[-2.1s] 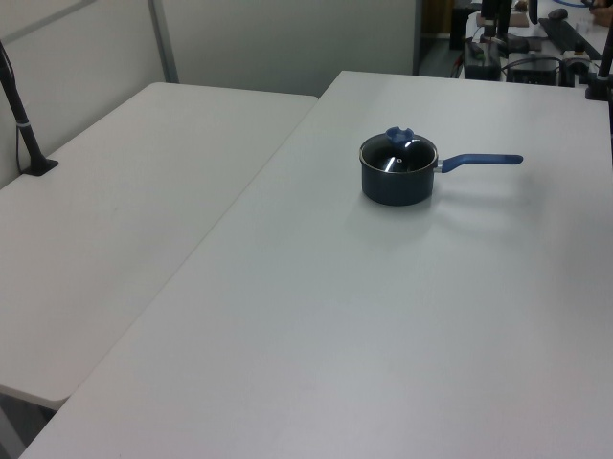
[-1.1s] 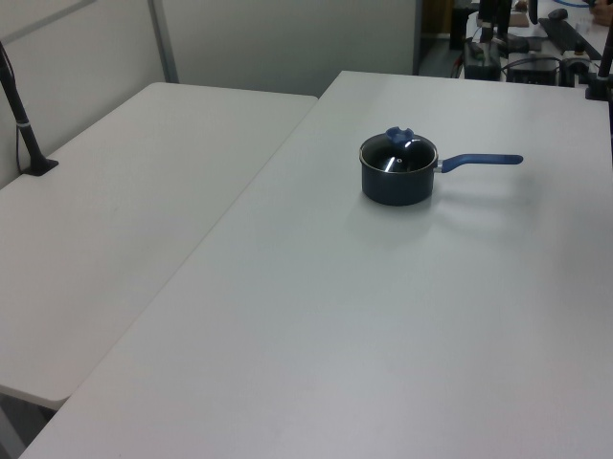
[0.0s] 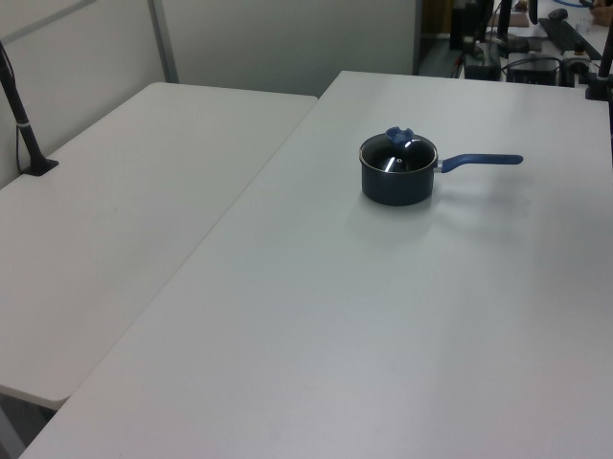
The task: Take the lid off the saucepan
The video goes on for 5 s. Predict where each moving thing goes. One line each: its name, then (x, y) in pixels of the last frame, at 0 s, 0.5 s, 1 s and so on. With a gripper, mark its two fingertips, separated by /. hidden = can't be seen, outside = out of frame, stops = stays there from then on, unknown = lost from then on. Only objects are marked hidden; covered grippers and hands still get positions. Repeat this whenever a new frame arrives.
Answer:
glass lid with blue knob: (398, 152) (398, 152) (398, 152) (398, 152) (398, 152) (398, 152) (398, 152) (397, 142) (397, 128) (403, 140) (416, 160)
gripper: (478, 43)/(467, 56) (443, 69)/(433, 81) (417, 96)/(404, 111) (407, 126)/(394, 145) (404, 130)/(391, 149) (399, 134)/(388, 150) (399, 135)/(389, 149) (397, 128)/(388, 141) (399, 110)/(389, 121) (404, 120)/(395, 133) (415, 141)/(409, 154)

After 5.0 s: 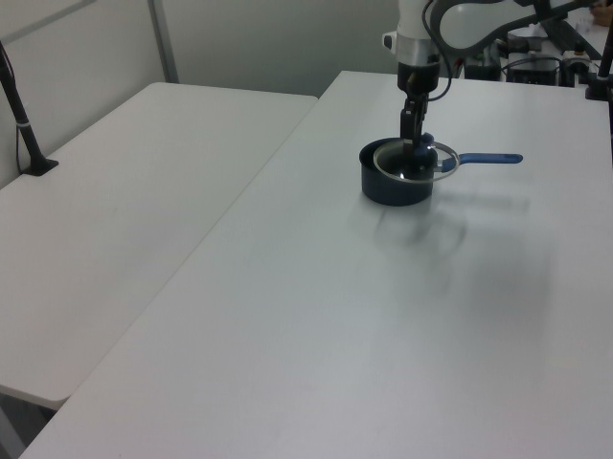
glass lid with blue knob: (416, 160) (429, 182) (436, 206) (440, 223) (449, 234) (450, 244) (448, 254) stops
gripper: (415, 141)/(409, 154) (426, 167)/(423, 181) (433, 183)/(432, 198) (433, 205)/(430, 221) (444, 214)/(442, 231) (446, 223)/(443, 240) (443, 235)/(441, 253) (444, 236)/(441, 256) (444, 228)/(440, 257) (441, 206)/(435, 234) (443, 126)/(431, 149)

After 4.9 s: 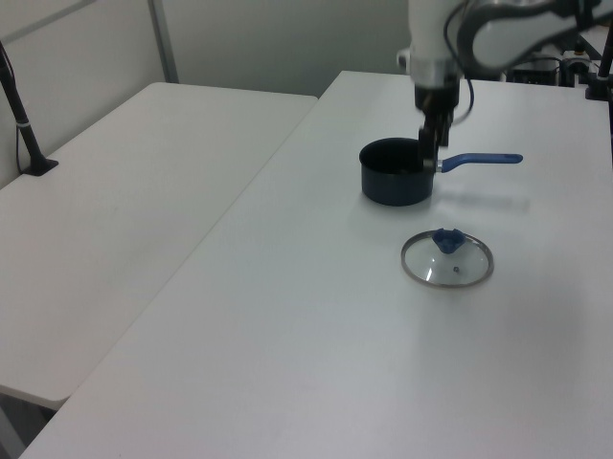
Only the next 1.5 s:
gripper: (442, 148)/(430, 173) (454, 92)/(441, 113) (468, 80)/(456, 101) (474, 76)/(463, 95)

